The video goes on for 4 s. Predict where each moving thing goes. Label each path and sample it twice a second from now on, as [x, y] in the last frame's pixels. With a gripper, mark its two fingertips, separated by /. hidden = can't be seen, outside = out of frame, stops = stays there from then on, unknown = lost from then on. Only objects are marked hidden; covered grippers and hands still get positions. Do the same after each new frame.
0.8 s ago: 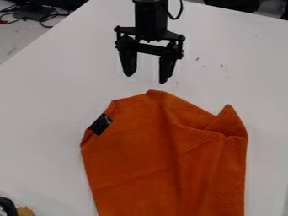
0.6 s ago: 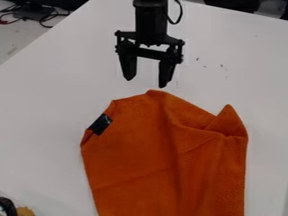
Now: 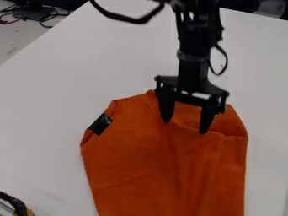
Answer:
orange cloth: [166, 161] [167, 161] [153, 158] [129, 150] [111, 133] [105, 125] [99, 124] stops
black robot gripper: [166, 123]/[203, 133] [172, 137]/[206, 147] [153, 134]/[182, 145] [127, 123]/[153, 135] [110, 108]/[133, 120] [103, 100]/[125, 112] [92, 83]/[118, 96] [102, 76]/[131, 86] [126, 80]/[157, 89]

